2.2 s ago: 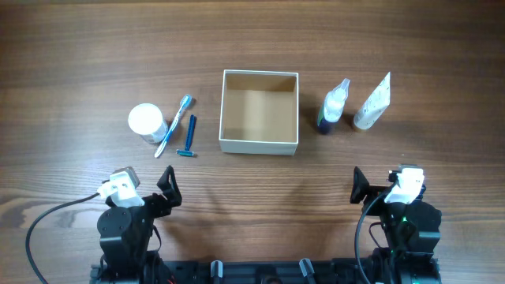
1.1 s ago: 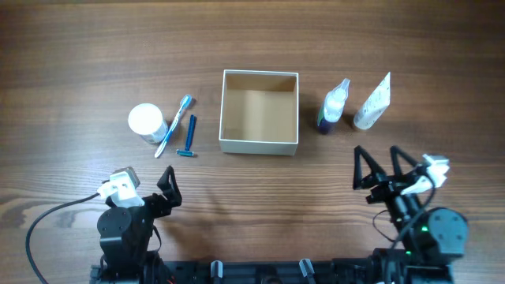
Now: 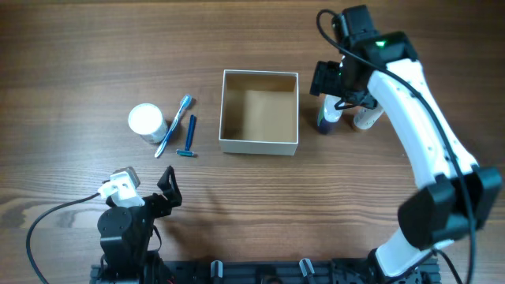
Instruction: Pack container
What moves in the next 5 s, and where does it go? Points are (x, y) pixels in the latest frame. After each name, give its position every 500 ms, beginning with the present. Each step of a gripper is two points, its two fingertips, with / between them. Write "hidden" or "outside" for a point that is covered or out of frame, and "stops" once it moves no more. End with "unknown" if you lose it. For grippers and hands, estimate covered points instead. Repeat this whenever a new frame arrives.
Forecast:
clear bottle with dark blue liquid: (332, 108) (332, 108) (332, 108) (332, 108) (334, 109) (314, 103) (291, 94) (283, 93) stops
white tube: (374, 103) (374, 103) (374, 103) (374, 103) (374, 103) (374, 103) (374, 103) (375, 103) (377, 103) (355, 97) (309, 98)
right gripper: (317, 92)/(357, 100) (322, 95)/(356, 101) (325, 98)/(353, 102) (325, 102)/(349, 104) (326, 105)/(345, 107) (305, 99)/(325, 101) (281, 91)/(301, 93) (303, 92)/(323, 94) (355, 94)/(368, 98) (361, 99)/(367, 92) (310, 103)/(318, 93)

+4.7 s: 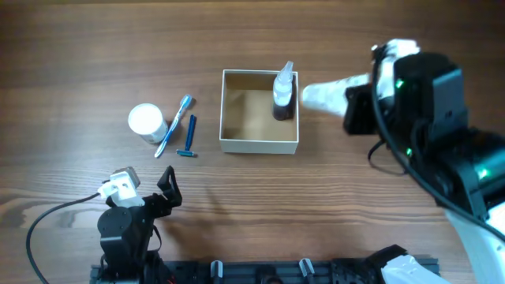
white tube: (341, 94) (287, 101) (287, 113) stops
white round jar: (148, 123) (148, 123) (148, 123) (148, 123) (148, 123) (148, 124) (146, 128) (144, 131) (144, 130) (143, 128) (157, 109)
left gripper: (170, 166)/(130, 167) (170, 166)/(130, 167) (170, 166)/(130, 167) (170, 166)/(130, 167) (174, 155)/(132, 160) (170, 122)/(128, 133) (162, 110)/(120, 124) (160, 113)/(117, 129) (157, 114)/(115, 129) (160, 119)/(122, 133) (173, 104)/(137, 114)
right gripper: (351, 103)/(353, 87) (282, 103)/(294, 98) (279, 106)/(294, 105) (390, 65)/(407, 74) stops

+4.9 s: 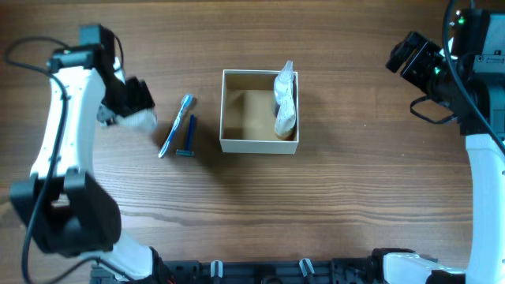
white round jar: (135, 115) (245, 86) (257, 99) stops
blue and white toothbrush: (175, 125) hidden hidden (175, 125) (175, 125) (180, 122) (222, 98) (237, 103) (231, 109) stops
blue razor: (189, 137) (189, 137) (189, 137) (189, 137) (189, 137) (189, 137) (189, 137) (189, 137) (189, 137) (189, 137) (192, 115)
left gripper: (151, 108)/(115, 121) (259, 85)/(225, 85) (273, 95)/(241, 95) (209, 104)/(179, 105) (186, 114)/(165, 113) (186, 113)/(179, 112) (225, 93)/(219, 92) (241, 97)/(233, 96) (212, 105)/(190, 108) (197, 123)/(183, 124) (196, 110)/(189, 110)

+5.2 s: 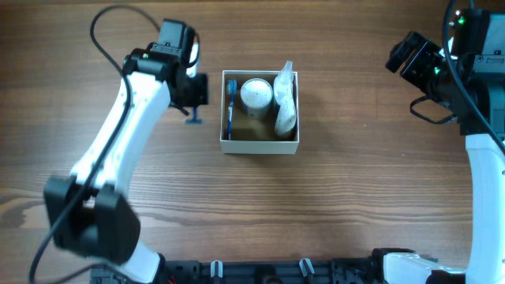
blue razor: (195, 101) (235, 106) (246, 118) (257, 130) stops
left gripper: (198, 95)/(192, 95) (241, 102)/(234, 100) (206, 116)/(177, 114) (171, 130)/(120, 128) (176, 152)/(132, 152) (184, 165)/(144, 165) stops
right gripper: (389, 67)/(406, 75) (389, 67)/(406, 75) (389, 67)/(406, 75) (389, 67)/(406, 75) (389, 67)/(406, 75) (389, 67)/(406, 75) (390, 68)/(407, 76) (391, 85)/(414, 95) (381, 149)/(425, 161) (367, 154)/(406, 166) (367, 154)/(406, 166)

